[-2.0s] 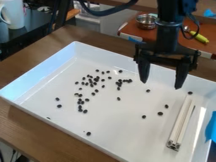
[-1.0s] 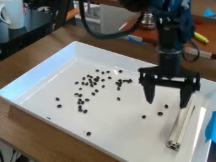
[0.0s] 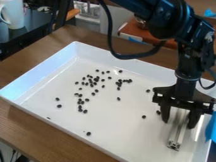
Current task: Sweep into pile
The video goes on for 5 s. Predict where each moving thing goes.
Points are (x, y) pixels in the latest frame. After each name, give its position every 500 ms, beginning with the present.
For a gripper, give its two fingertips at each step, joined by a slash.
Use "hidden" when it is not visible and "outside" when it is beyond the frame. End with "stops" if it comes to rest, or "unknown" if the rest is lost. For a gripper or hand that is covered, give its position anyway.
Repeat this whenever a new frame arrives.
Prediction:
silver aluminum bar: (182, 122) (168, 116) (138, 105) (106, 99) (73, 92) (51, 90) (70, 108) (96, 123) (128, 112) (121, 127) (114, 130)
dark coffee beans: (100, 91) (99, 90) (97, 90) (85, 88) (73, 86) (63, 86) (60, 97) (60, 101) stops
white plastic tray: (120, 103) (120, 103) (120, 103) (119, 103) (118, 103) (118, 105) (117, 113) (116, 117) stops
black robot gripper: (165, 122)/(190, 129) (158, 117)/(175, 121) (133, 105)/(146, 109) (101, 97)/(113, 102) (69, 90)/(79, 96) (47, 88)/(57, 94) (68, 106)/(80, 113) (92, 123)/(106, 129) (121, 114)/(137, 119) (115, 127)/(130, 133) (108, 129)/(123, 135)

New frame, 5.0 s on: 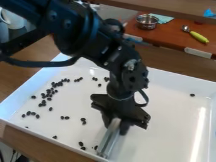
silver aluminum bar: (114, 130) (92, 121) (70, 113) (47, 104) (77, 95) (120, 94) (154, 97) (174, 100) (187, 104) (192, 107) (197, 110)
dark coffee beans: (60, 101) (58, 100) (56, 98) (54, 97) stops
black robot gripper: (108, 129)/(123, 135) (87, 119)/(100, 126) (65, 110)/(77, 117) (43, 101)/(55, 107) (73, 94)/(86, 99) (114, 95)/(129, 99) (147, 99)/(162, 103) (167, 102)/(183, 105) (180, 106)/(196, 110) (185, 109)/(201, 112) (189, 111)/(205, 114)

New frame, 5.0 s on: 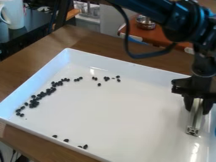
silver aluminum bar: (197, 110) (169, 102) (141, 93) (116, 85) (95, 81) (75, 79) (71, 85) (91, 103) (91, 105) (84, 103) (78, 101)
dark coffee beans: (55, 97) (55, 93) (54, 90) (53, 87) (51, 85) (48, 84) stops
white plastic tray: (116, 116) (116, 113) (116, 110) (116, 107) stops
black robot gripper: (189, 111)/(205, 114) (162, 102)/(177, 105) (136, 92)/(149, 96) (111, 84)/(124, 87) (90, 80)/(103, 84) (70, 77)/(82, 81) (66, 82)/(79, 86) (88, 99)/(101, 104) (87, 101)/(100, 106) (81, 100)/(93, 105) (75, 98)/(87, 103)

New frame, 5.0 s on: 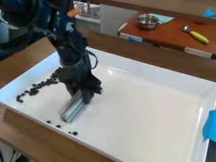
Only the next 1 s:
silver aluminum bar: (78, 101) (81, 94) (84, 87)
black robot gripper: (75, 98)/(87, 103) (78, 91)/(90, 96) (81, 84)/(93, 89)

